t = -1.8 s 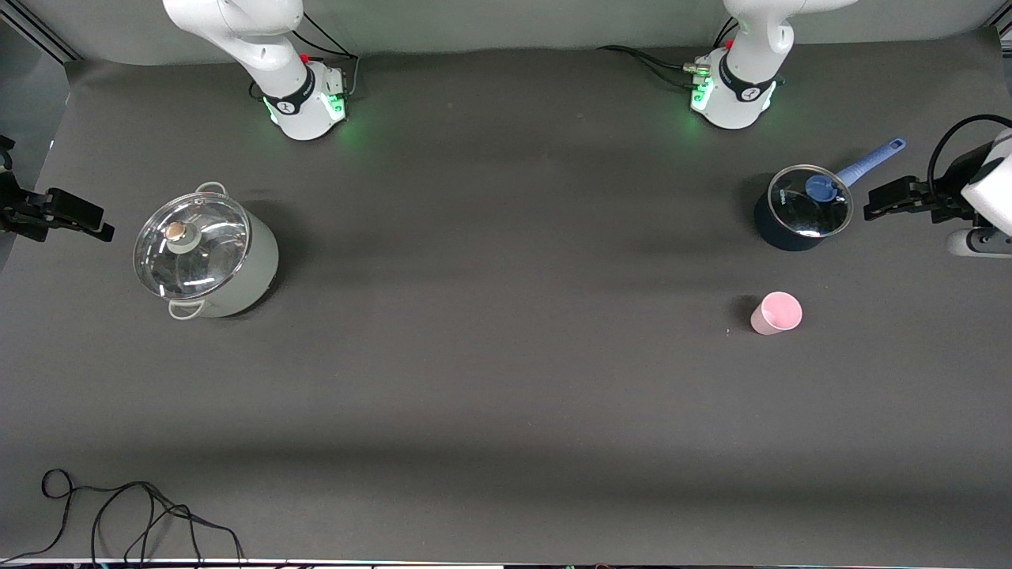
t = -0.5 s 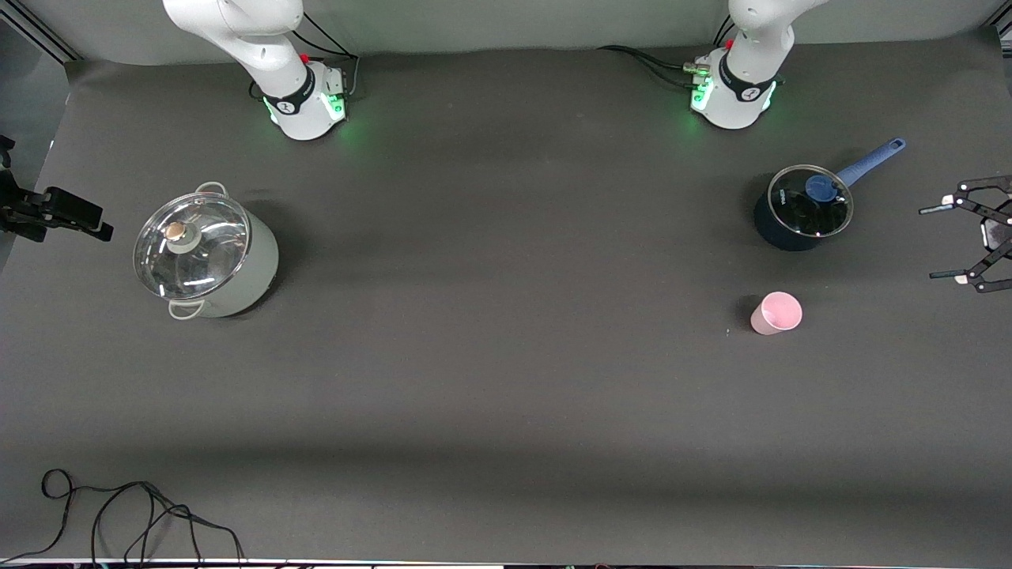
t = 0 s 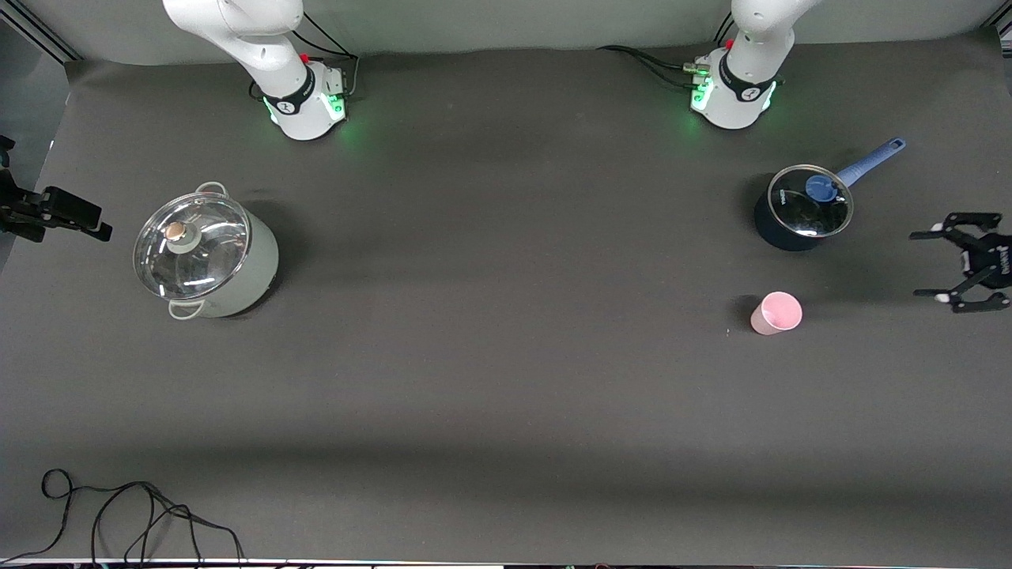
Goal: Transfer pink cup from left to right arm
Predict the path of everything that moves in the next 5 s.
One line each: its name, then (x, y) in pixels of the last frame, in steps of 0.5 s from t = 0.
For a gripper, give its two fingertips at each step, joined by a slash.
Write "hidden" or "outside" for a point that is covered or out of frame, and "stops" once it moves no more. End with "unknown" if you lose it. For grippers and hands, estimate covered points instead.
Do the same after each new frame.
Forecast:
robot's left gripper: (909, 239)/(913, 291) (875, 258)/(879, 304) (841, 273)/(848, 315) (821, 287)/(831, 328) (807, 299)/(819, 340) (790, 305)/(801, 345) (781, 302)/(792, 342) (775, 303)/(786, 343) (769, 304)/(779, 344) (760, 310)/(767, 342) (763, 317)/(770, 347)

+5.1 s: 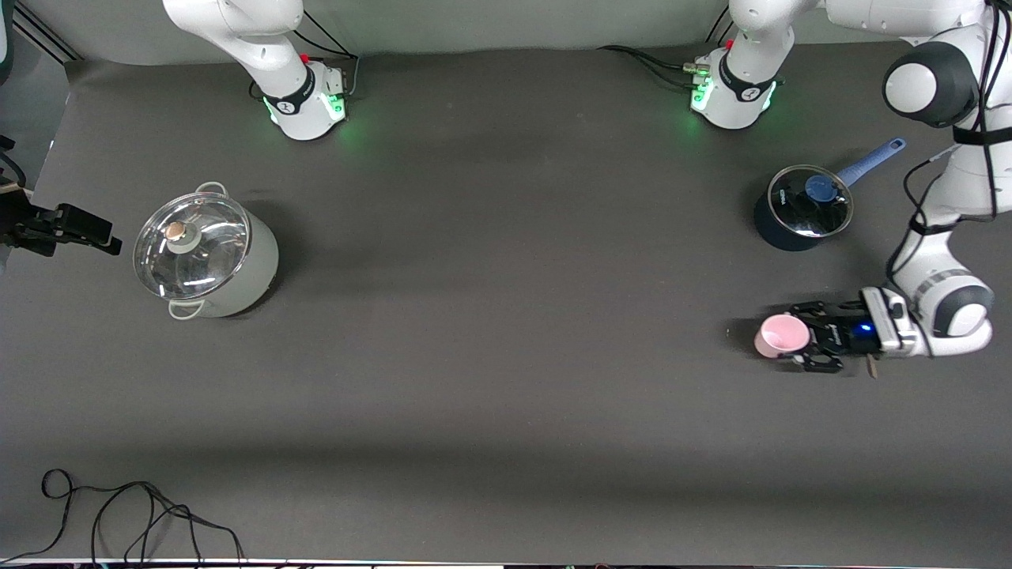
pink cup: (783, 335) (792, 348) (771, 376) (758, 414) (671, 396) (523, 358) (443, 314) (393, 279) (369, 261) (362, 254) (362, 256)
robot's left gripper: (771, 323)/(779, 353) (780, 333)/(785, 368) (757, 359)/(764, 402) (740, 392)/(752, 446) (655, 361)/(674, 425) (498, 330)/(528, 387) (410, 280)/(439, 330) (377, 260)/(404, 305) (355, 245)/(379, 285) stops
robot's right gripper: (60, 252)/(121, 251) (60, 254)/(121, 252) (60, 254)/(121, 253) (81, 235)/(132, 255) (120, 222)/(163, 253) (121, 222)/(161, 254) (125, 225)/(165, 258) (129, 229)/(170, 262) (135, 234)/(176, 266) (137, 224)/(175, 259) (232, 204)/(271, 243)

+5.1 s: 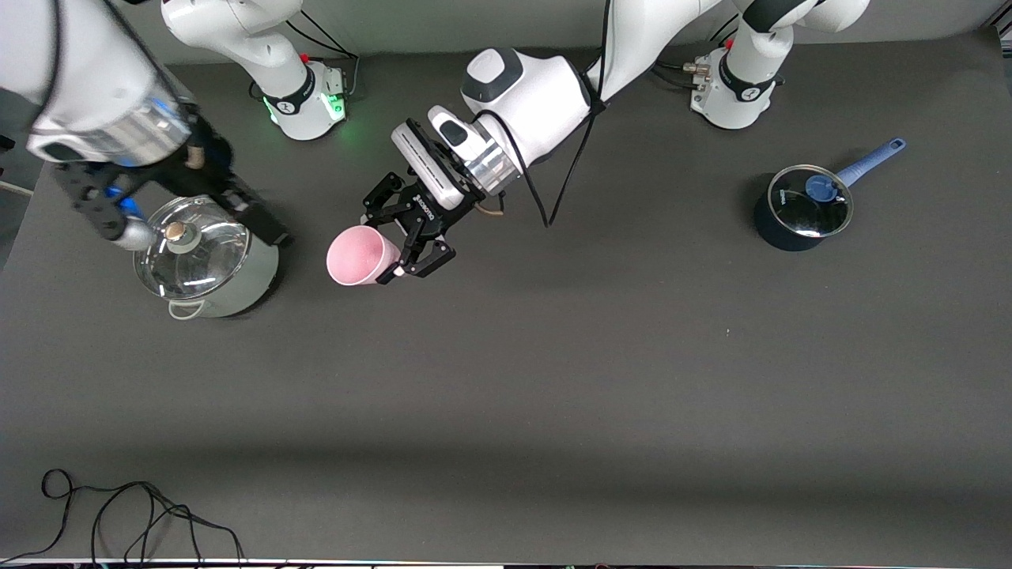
pink cup: (362, 256) (362, 256) (362, 254) (361, 254) (360, 254) (356, 250) (357, 253) (348, 262) (308, 287) (178, 321) (70, 336)
robot's left gripper: (352, 244)/(376, 281) (351, 243)/(376, 280) (351, 243)/(375, 280) (350, 243)/(375, 280) (350, 243)/(374, 280) (347, 239)/(371, 276) (348, 243)/(372, 280) (355, 243)/(387, 292) (368, 261)/(396, 311) (443, 257)/(458, 320) (501, 207)/(516, 267)
robot's right gripper: (252, 204)/(291, 244) (293, 204)/(329, 246) (321, 217)/(358, 259) (325, 221)/(357, 258) (334, 230)/(352, 251) (343, 239)/(344, 240) (344, 243)/(345, 244) (334, 248)/(335, 250) (297, 273)/(298, 274) (155, 320)/(157, 320) (27, 325)/(29, 325)

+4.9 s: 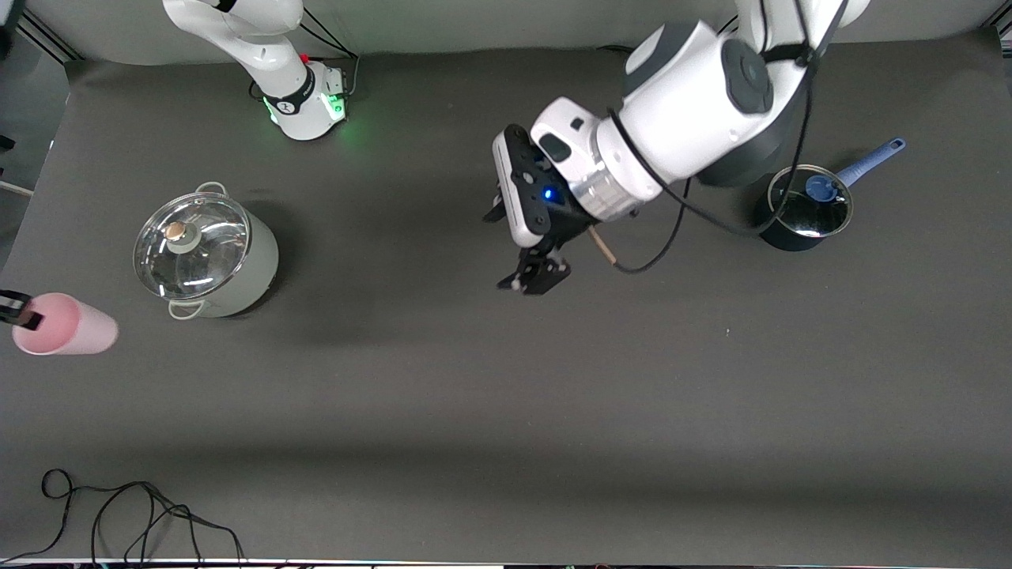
pink cup: (65, 324) (86, 371) (153, 404) (197, 420) (211, 422) stops
robot's left gripper: (487, 222)/(500, 284) (560, 167)/(590, 223) (616, 165)/(671, 200) (691, 207)/(758, 225) (782, 229)/(853, 235) (835, 234)/(904, 233) (831, 232)/(900, 234) (832, 225)/(900, 226) (837, 231)/(906, 237) (830, 233)/(898, 240) (830, 232)/(897, 239)
robot's right gripper: (42, 325)/(44, 325) (56, 370)/(57, 370) (136, 412)/(137, 412) (179, 423)/(181, 423) (195, 427)/(196, 427) (187, 427)/(208, 424) (168, 426)/(211, 421) (110, 377)/(158, 369) (32, 303)/(86, 299) (44, 255)/(97, 255) (61, 257)/(115, 258)

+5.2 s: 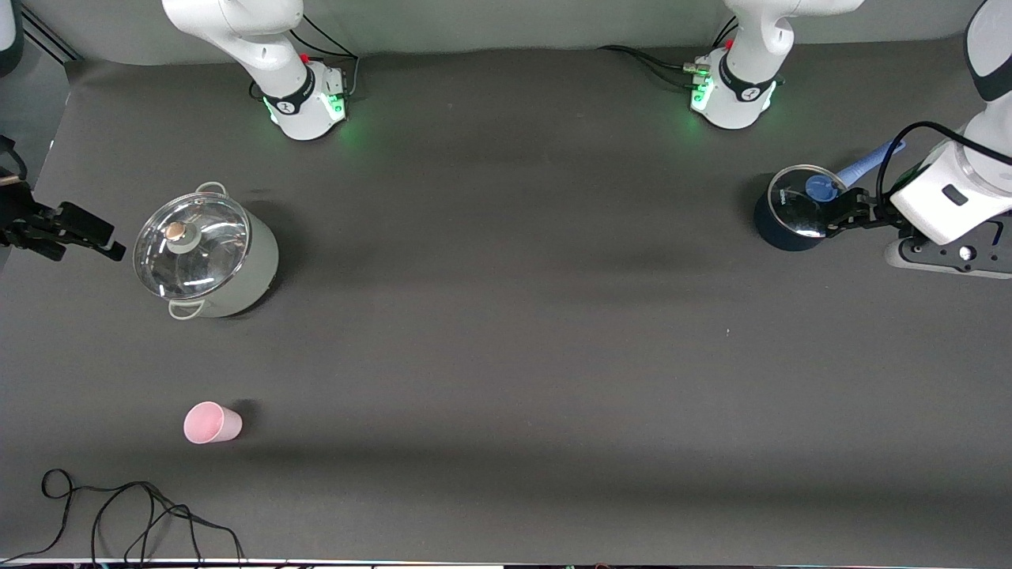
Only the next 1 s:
robot's right gripper: (68, 257)/(123, 258) (63, 257)/(121, 256) (63, 243)/(123, 234)

